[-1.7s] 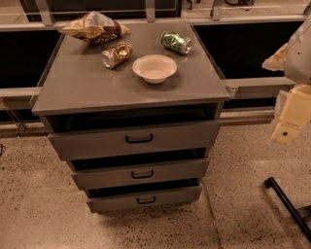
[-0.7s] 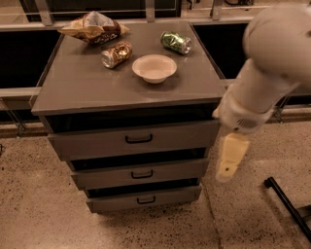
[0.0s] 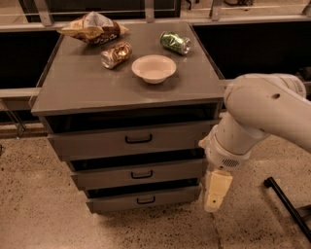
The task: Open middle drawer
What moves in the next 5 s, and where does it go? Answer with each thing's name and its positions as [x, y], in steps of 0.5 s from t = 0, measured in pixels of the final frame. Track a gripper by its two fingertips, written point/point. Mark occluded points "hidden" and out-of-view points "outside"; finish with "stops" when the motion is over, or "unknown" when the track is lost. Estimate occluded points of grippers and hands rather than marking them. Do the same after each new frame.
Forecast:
robot gripper: [199, 144]/[209, 210] [198, 147]/[208, 211] [193, 152]/[204, 215] [186, 156]/[199, 218] [182, 155]/[196, 215] [176, 160]/[190, 214] [175, 163]/[187, 213] [175, 162]/[185, 208] [171, 159]/[180, 202] [166, 159]/[175, 195] [164, 166]/[171, 189]

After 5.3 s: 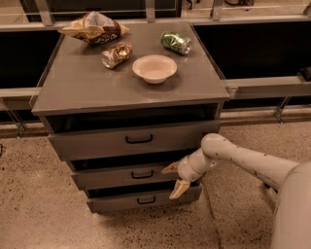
grey drawer with black handle: [141, 172] [141, 172] [141, 172] [141, 172] [141, 172] [141, 172] [141, 172] [141, 175] [141, 181] [142, 187] [142, 189]
robot gripper: [162, 172]/[172, 198] [161, 165]/[177, 207] [162, 163]/[178, 208] [164, 160]/[178, 203] [166, 155]/[179, 198] [166, 158]/[176, 197] [166, 160]/[174, 195] [165, 164]/[171, 189] [164, 168]/[173, 193] [164, 168]/[177, 200] [164, 157]/[179, 201]

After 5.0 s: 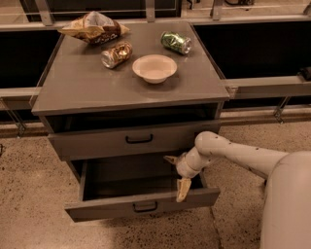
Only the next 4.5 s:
grey drawer with black handle: [142, 189] [142, 189] [142, 189] [142, 193] [143, 197] [143, 197] [143, 197] [143, 199] [143, 203] [143, 205]
robot gripper: [164, 157]/[179, 201] [163, 169]/[180, 214] [165, 189]/[178, 225] [167, 197]/[178, 231] [166, 206]/[179, 235] [165, 207]/[179, 238] [166, 210]/[180, 240] [170, 209]/[182, 242] [173, 205]/[185, 239] [174, 202]/[186, 237]

